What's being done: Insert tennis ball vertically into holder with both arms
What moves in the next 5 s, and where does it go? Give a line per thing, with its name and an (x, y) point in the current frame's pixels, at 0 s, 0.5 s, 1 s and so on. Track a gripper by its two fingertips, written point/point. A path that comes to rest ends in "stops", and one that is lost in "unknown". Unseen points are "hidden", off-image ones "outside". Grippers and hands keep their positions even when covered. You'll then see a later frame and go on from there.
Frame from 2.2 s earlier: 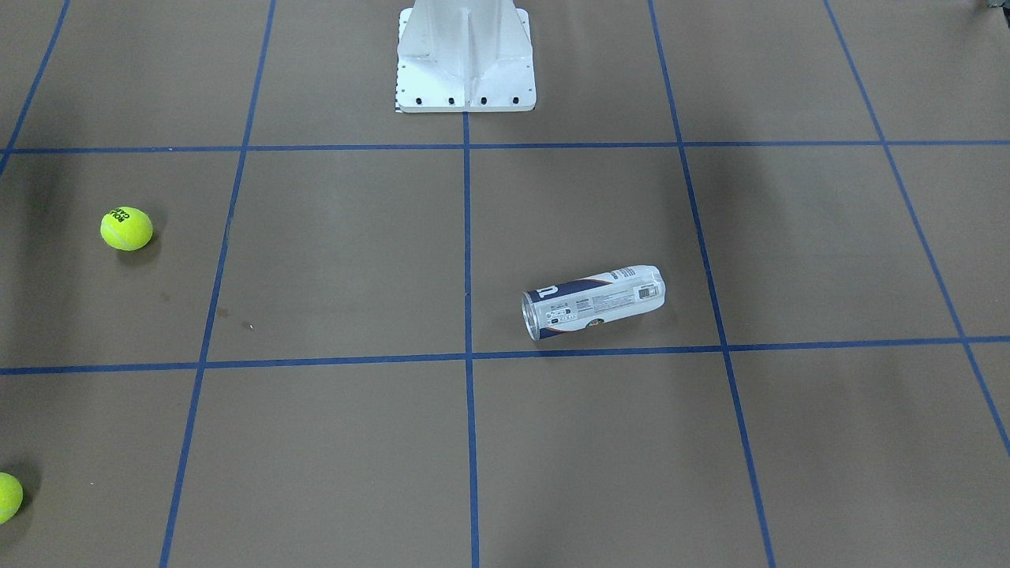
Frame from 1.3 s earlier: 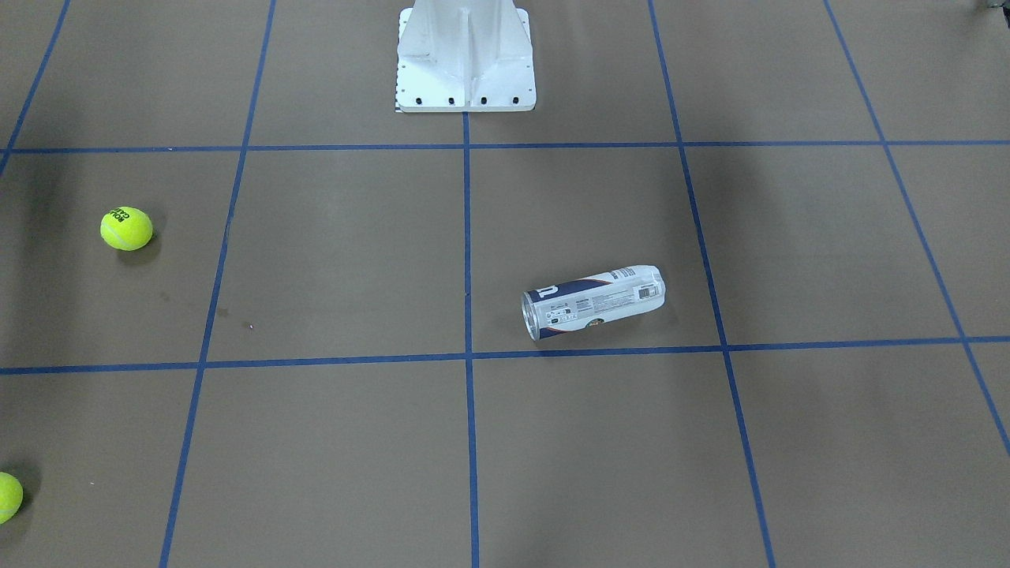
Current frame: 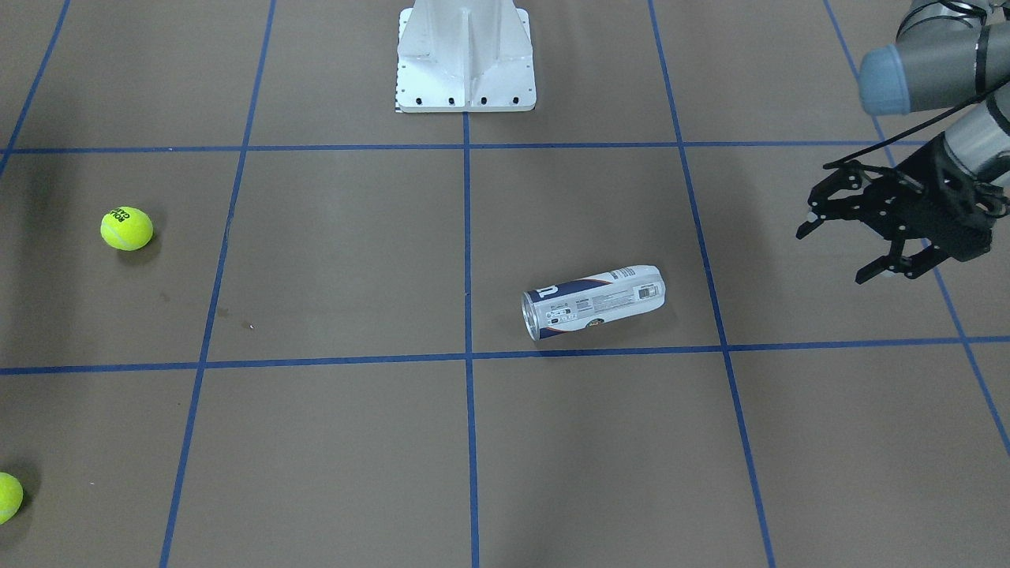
robot's left gripper: (859, 278)/(804, 237) (719, 265)/(682, 222) (626, 277)/(587, 225) (582, 301)/(550, 251) (550, 312)/(523, 263) (544, 319)/(521, 270) (539, 332)/(520, 284) (540, 334)/(523, 286) (542, 337)/(526, 289) stops

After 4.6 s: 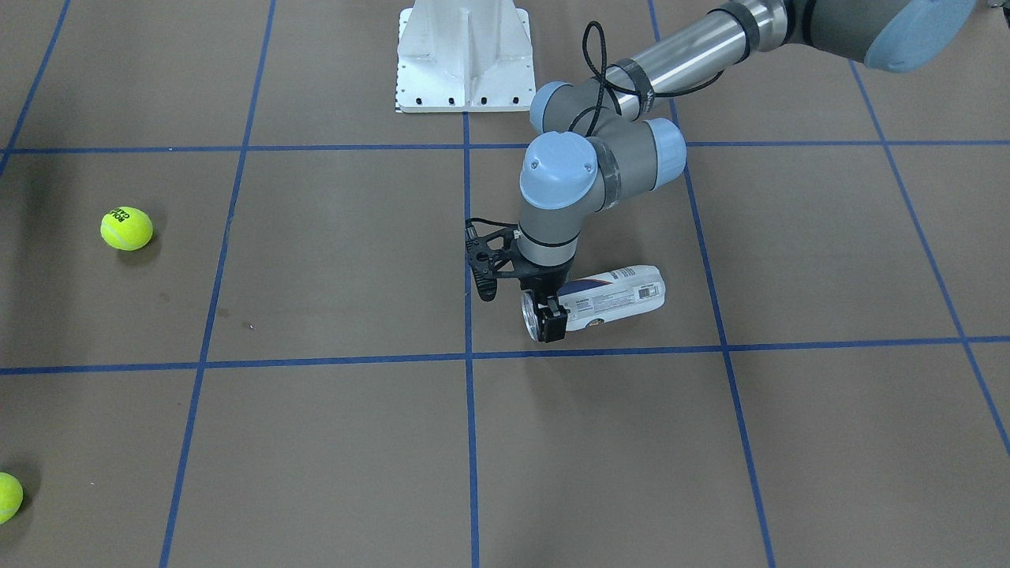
white and blue tennis ball can: (593, 301) (591, 301) (589, 300) (581, 298) (528, 281) (483, 264) (450, 249) (435, 241) (451, 244) (467, 248) (467, 247)
robot's left gripper: (544, 339)/(528, 292) (542, 341)/(527, 294) (541, 340)/(526, 296) (531, 335)/(518, 296) (491, 307)/(476, 265) (446, 286)/(417, 241) (442, 278)/(408, 228) (447, 244)/(416, 196) (474, 241)/(443, 194) (478, 246)/(448, 203) (477, 247)/(448, 205)
robot's right gripper: outside outside outside outside outside outside outside outside (25, 228)/outside (38, 227)/outside (43, 228)/outside

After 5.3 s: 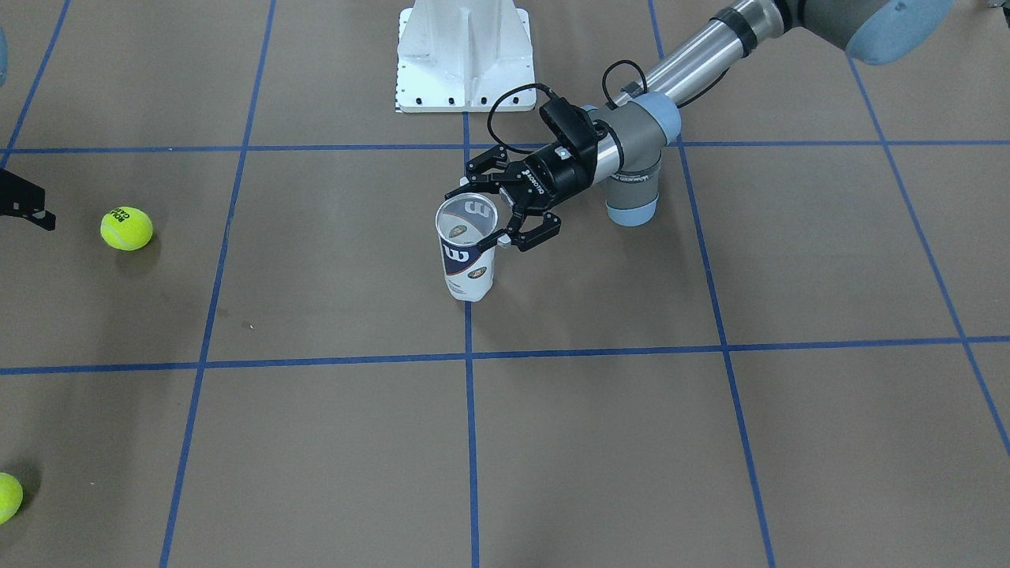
yellow tennis ball: (126, 229) (126, 229) (126, 229) (126, 229) (126, 229) (128, 228) (131, 228) (171, 224) (231, 218) (289, 209) (344, 191)
robot's right gripper: (48, 226)/outside (63, 224)/outside (116, 233)/(50, 247) (140, 228)/(78, 242) (148, 226)/(88, 241) (150, 228)/(92, 242) (145, 232)/(104, 242) (161, 227)/(120, 240) (229, 234)/(187, 244) (319, 205)/(276, 213) (379, 180)/(335, 188)

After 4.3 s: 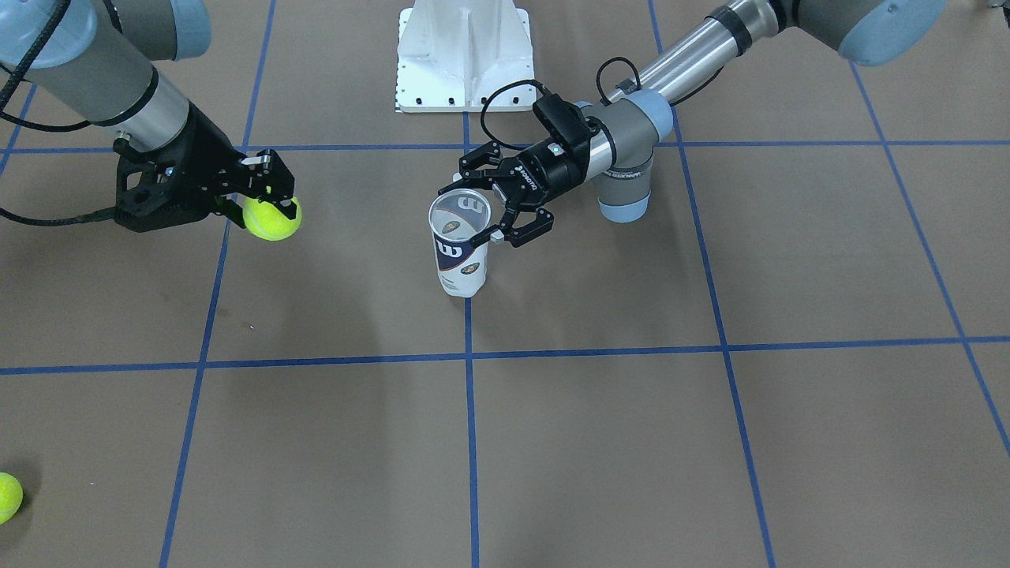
yellow tennis ball: (271, 215) (326, 197) (381, 179) (423, 172) (443, 180) (455, 188) (456, 192) (457, 195) (458, 197) hidden hidden
robot's right gripper: (293, 215)/(251, 224) (363, 187)/(320, 195) (409, 170)/(364, 179) (446, 171)/(399, 179) (469, 184)/(422, 190) (477, 191)/(430, 196) (478, 196)/(432, 201) (479, 200)/(433, 204) (487, 200)/(424, 205) (486, 199)/(420, 205) (404, 236)/(340, 236)

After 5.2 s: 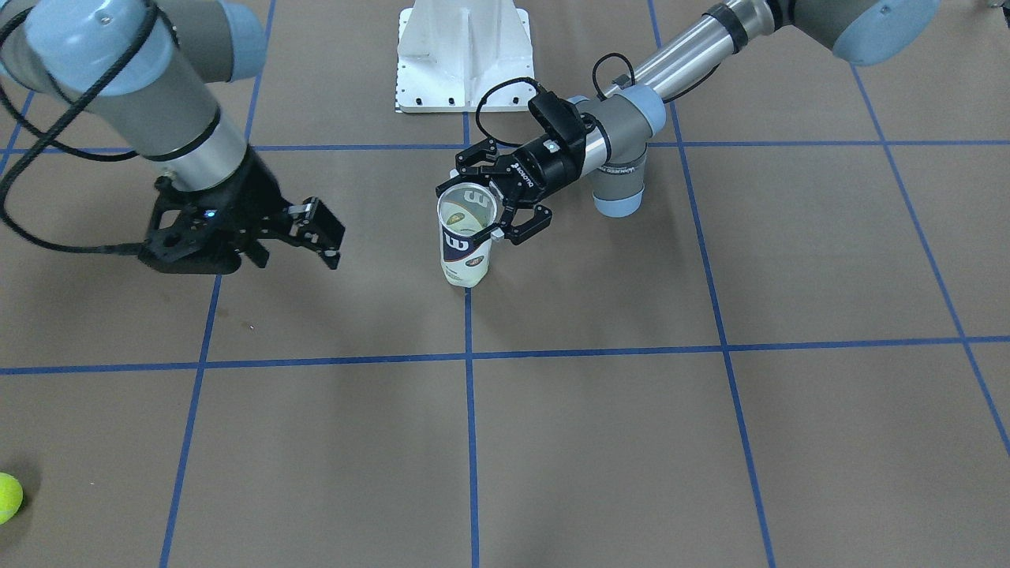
yellow tennis ball: (2, 499) (2, 499) (2, 499) (2, 499) (2, 499) (1, 499) (28, 476) (157, 358) (283, 250) (396, 185) (431, 190)
robot's right gripper: (328, 266)/(262, 266) (139, 357)/(65, 355) (29, 429)/outside outside (12, 494)/outside (17, 495)/outside (13, 500)/outside (113, 409)/(60, 405) (322, 235)/(278, 229) (424, 177)/(380, 174) (474, 181)/(429, 177)

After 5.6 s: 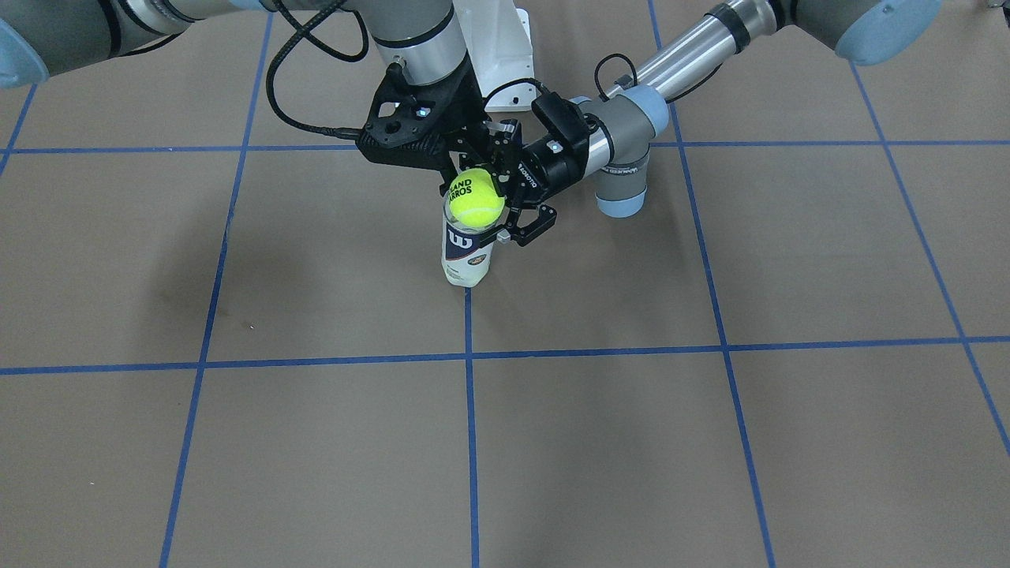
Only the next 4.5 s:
yellow tennis ball: (475, 197) (472, 199) (470, 215) (469, 232) (467, 231) stops
robot's left gripper: (476, 242)/(441, 195) (476, 242)/(441, 195) (475, 241)/(441, 195) (474, 241)/(439, 194) (477, 237)/(440, 188) (476, 229)/(438, 179) (507, 214)/(468, 163) (642, 299)/(586, 254) (828, 391)/(757, 366) (975, 402)/(908, 392)
robot's right gripper: (500, 192)/(456, 187) (498, 192)/(454, 187) (506, 188)/(445, 181) (505, 172)/(441, 167) (494, 159)/(430, 156) (482, 161)/(418, 158) (433, 175)/(370, 169) (324, 222)/(257, 217) (205, 271)/(129, 268) (122, 317)/(41, 316)

